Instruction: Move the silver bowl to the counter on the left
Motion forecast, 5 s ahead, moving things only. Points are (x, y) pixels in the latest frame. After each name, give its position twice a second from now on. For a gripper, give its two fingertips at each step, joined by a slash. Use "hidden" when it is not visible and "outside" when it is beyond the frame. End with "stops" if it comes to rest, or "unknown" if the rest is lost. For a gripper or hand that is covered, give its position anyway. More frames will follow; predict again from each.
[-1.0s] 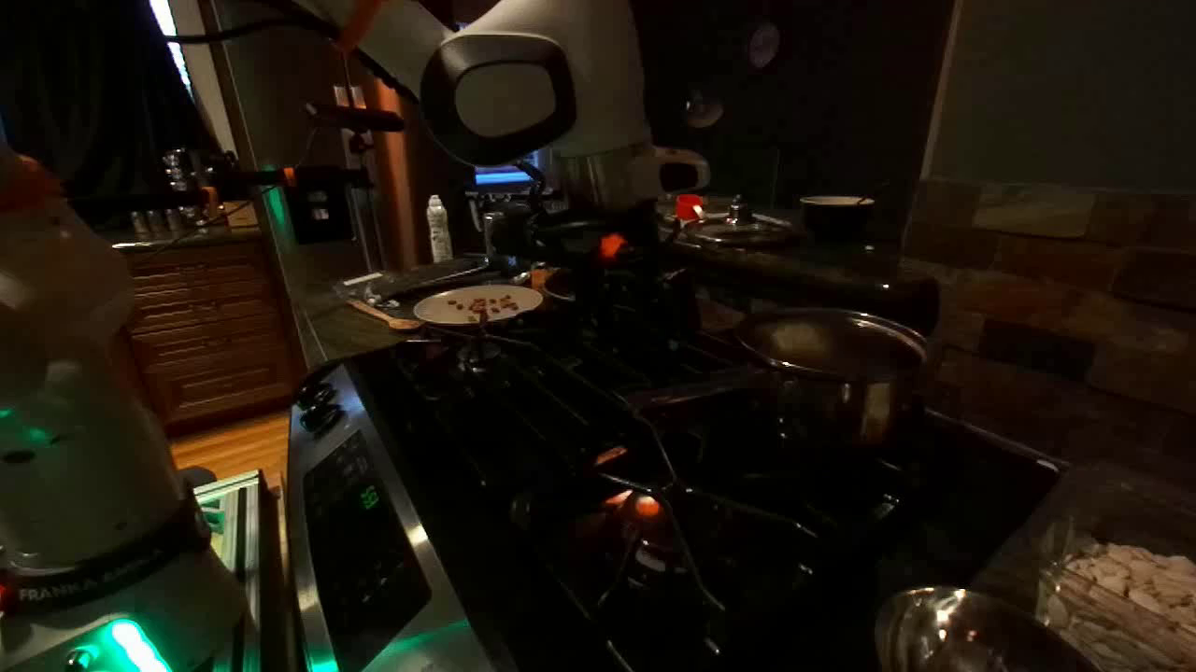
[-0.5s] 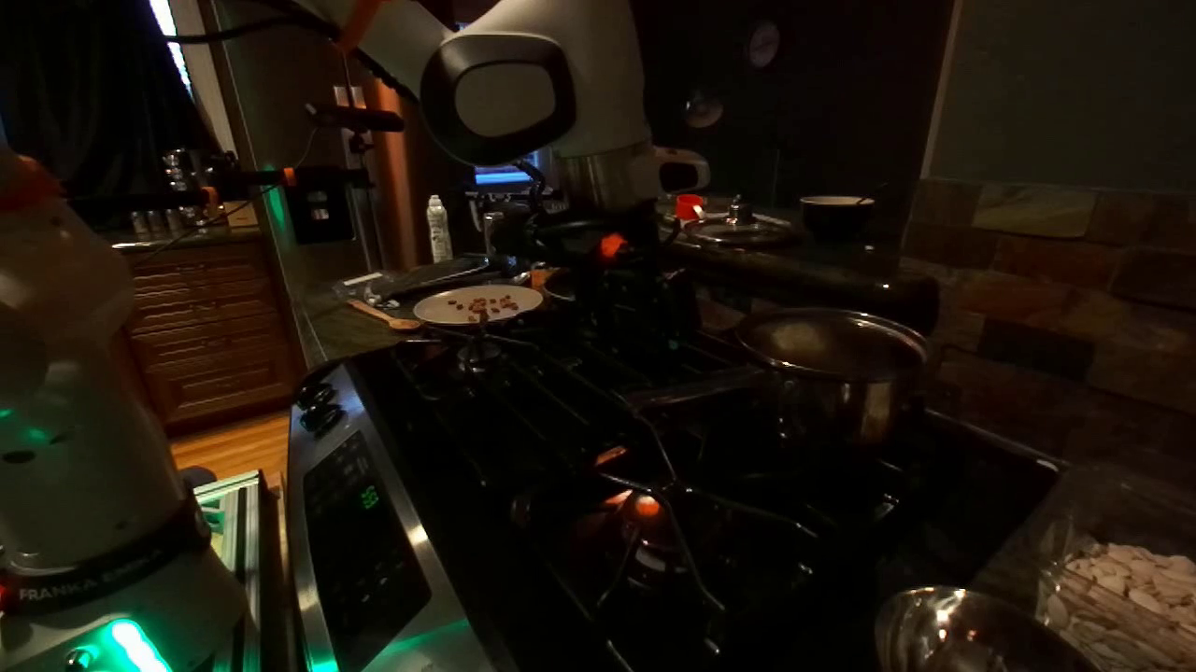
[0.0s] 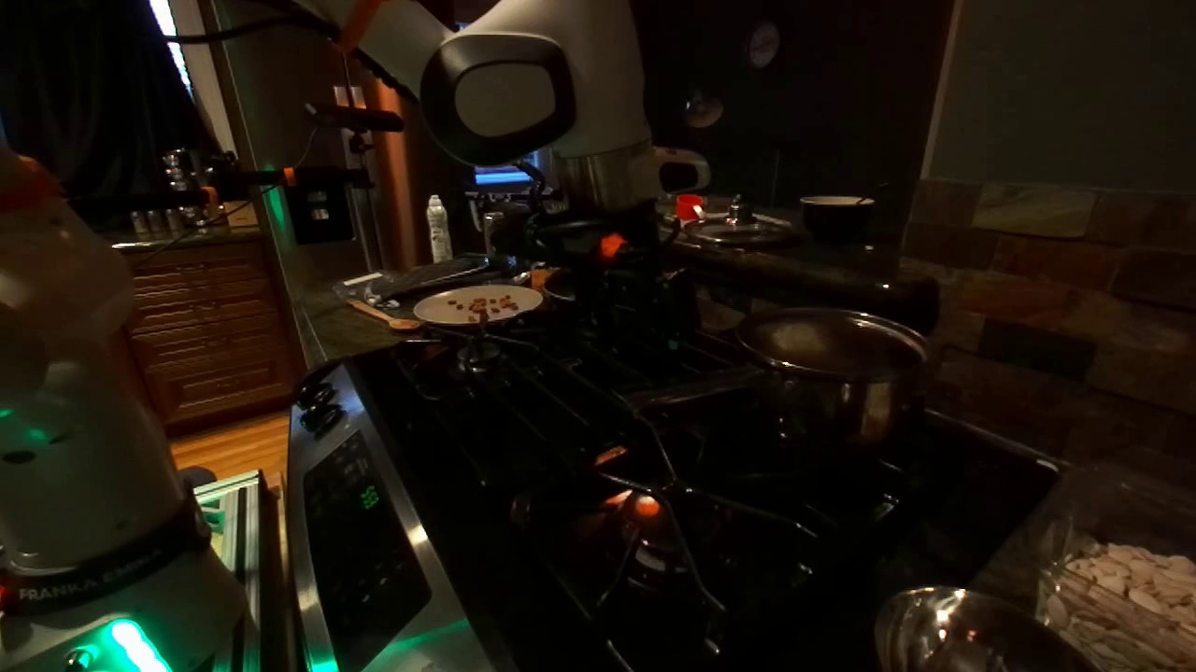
silver bowl: (983, 657) (983, 657) (983, 657) (983, 657) (983, 657) (983, 657) (983, 657) (983, 657) (1006, 668) (1042, 553) (913, 383)
gripper: (672, 365)/(613, 346) (672, 365)/(613, 345) (730, 358)/(668, 331) (792, 383)/(734, 342) (836, 418)/(777, 369) (905, 459)/(839, 406) (970, 556)/(891, 484) (980, 628)/(926, 573) (973, 660)/(967, 654) (990, 506)/(984, 503) (816, 362)/(810, 362)

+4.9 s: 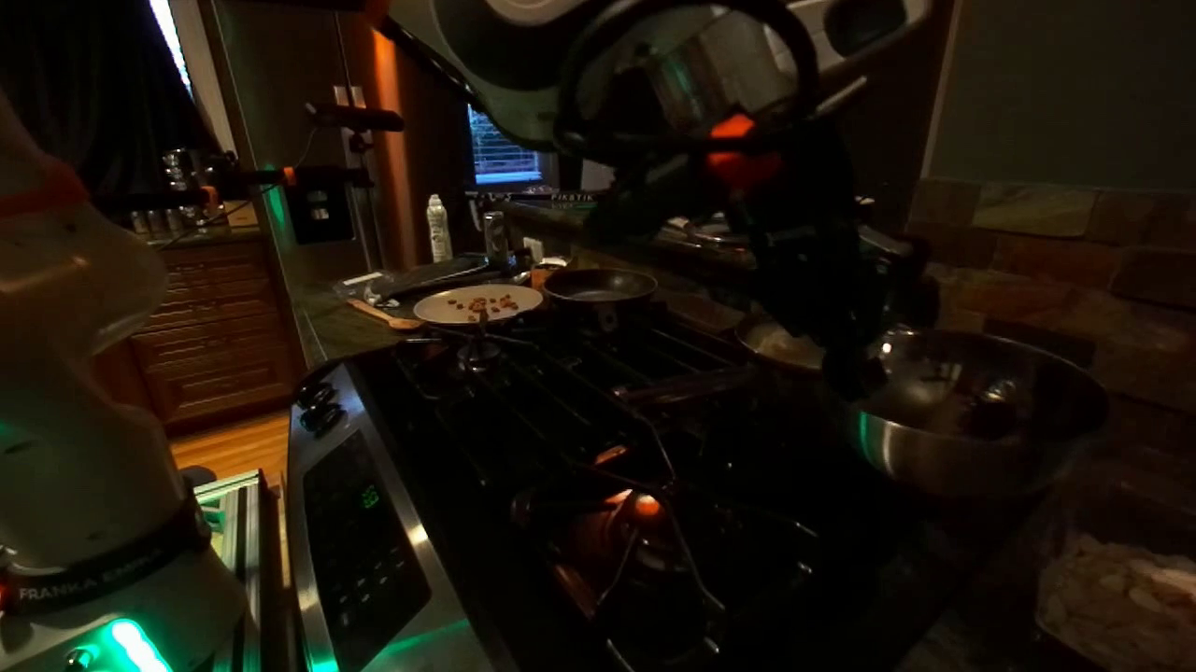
silver bowl: (974, 411) (745, 308) (624, 230) (609, 228) (543, 221) (499, 221) (507, 237) (529, 254) (553, 273) (555, 281) (551, 285)
gripper: (871, 390)/(865, 389) (679, 305)/(675, 306) (592, 247)/(589, 248) (586, 246)/(583, 248) (499, 227)/(496, 228) (463, 228)/(461, 229) (475, 240)/(473, 241) (524, 257)/(522, 257) (549, 277)/(548, 277) (553, 293)/(552, 294) (535, 289)/(534, 290)

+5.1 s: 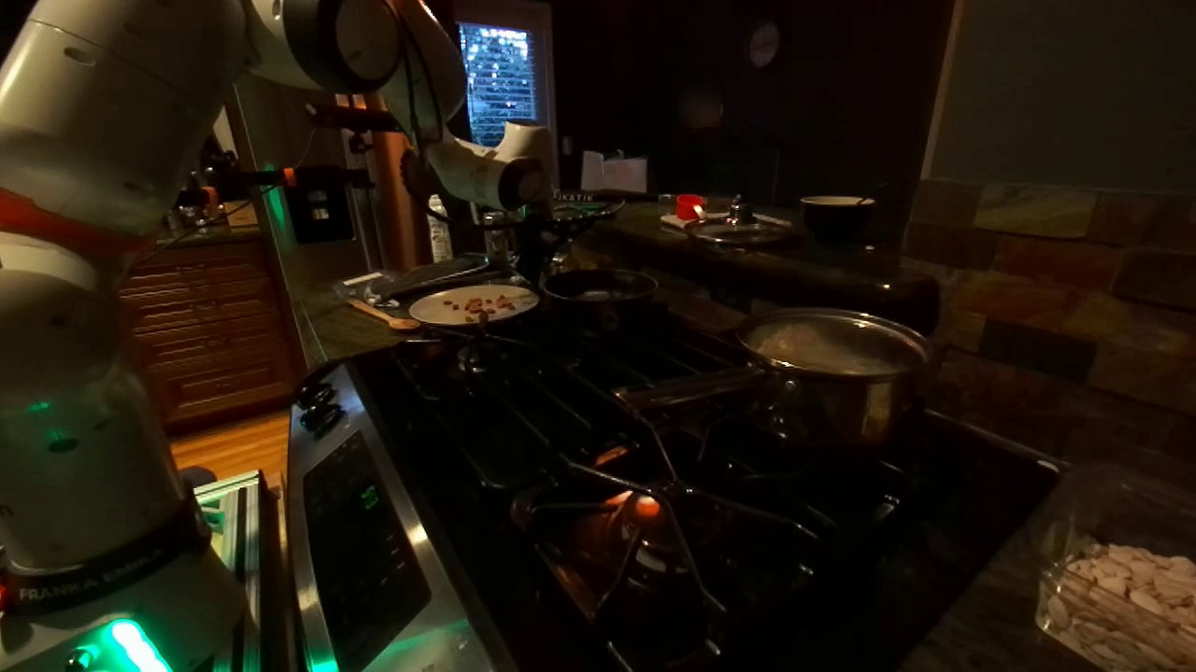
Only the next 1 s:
gripper: (537, 289)/(535, 290) (548, 289)/(545, 291) (541, 262)/(524, 274)

